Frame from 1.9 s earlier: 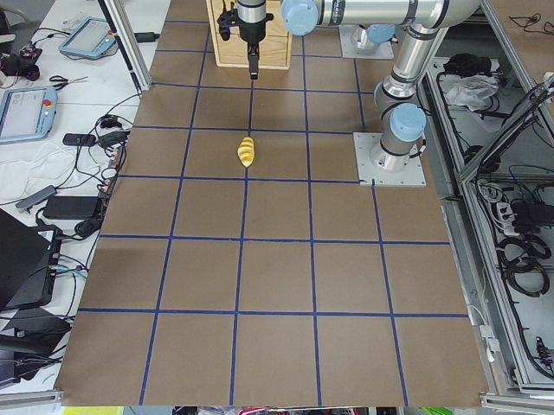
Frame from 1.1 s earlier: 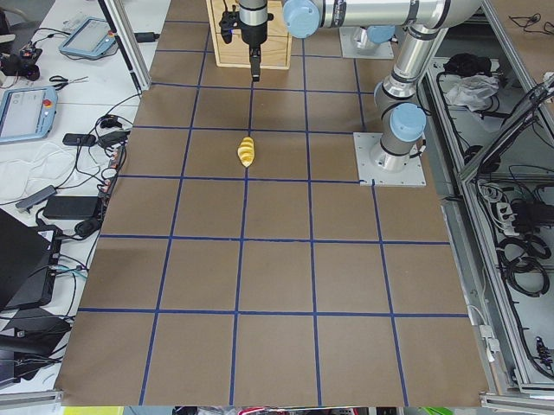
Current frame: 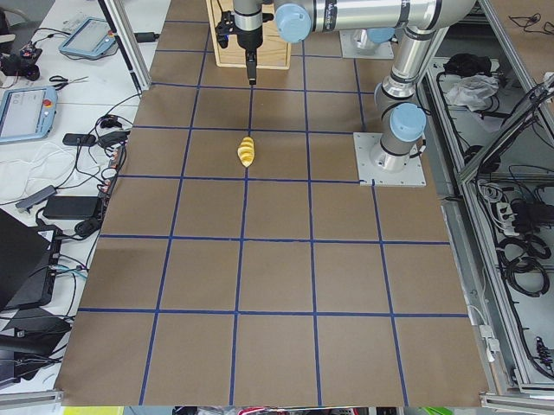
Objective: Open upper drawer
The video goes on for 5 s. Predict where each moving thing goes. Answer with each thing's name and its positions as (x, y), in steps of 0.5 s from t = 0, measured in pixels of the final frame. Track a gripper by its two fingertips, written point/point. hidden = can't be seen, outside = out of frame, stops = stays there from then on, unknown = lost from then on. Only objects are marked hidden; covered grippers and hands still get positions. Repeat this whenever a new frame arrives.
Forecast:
black robot gripper: (252, 84)/(252, 74) (250, 78)/(250, 68) (250, 63)/(250, 54) (249, 49)/(249, 40) (246, 45)/(246, 37) (244, 42)/(245, 34) (244, 39)/(245, 31) (246, 38)/(247, 30) (245, 39)/(246, 32) stops

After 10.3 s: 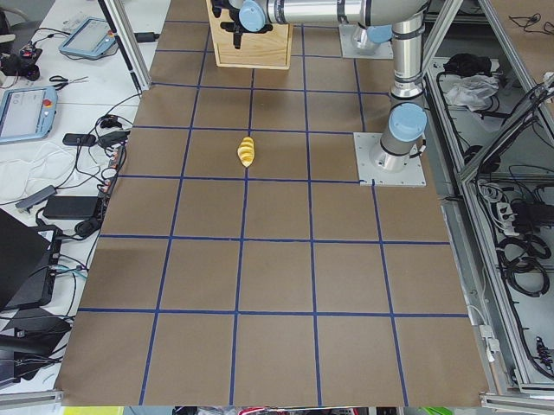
wooden upper drawer with black handle: (248, 23) (248, 25) (248, 26) (248, 28) (248, 30) stops
black robot gripper: (237, 48)/(238, 40) (236, 50)/(237, 42) (234, 53)/(235, 44) (231, 56)/(232, 47) (228, 59)/(229, 51) (227, 61)/(228, 52) (227, 61)/(228, 52) (229, 62)/(230, 53) (239, 64)/(239, 55) (246, 69)/(246, 60) (249, 73)/(249, 64)

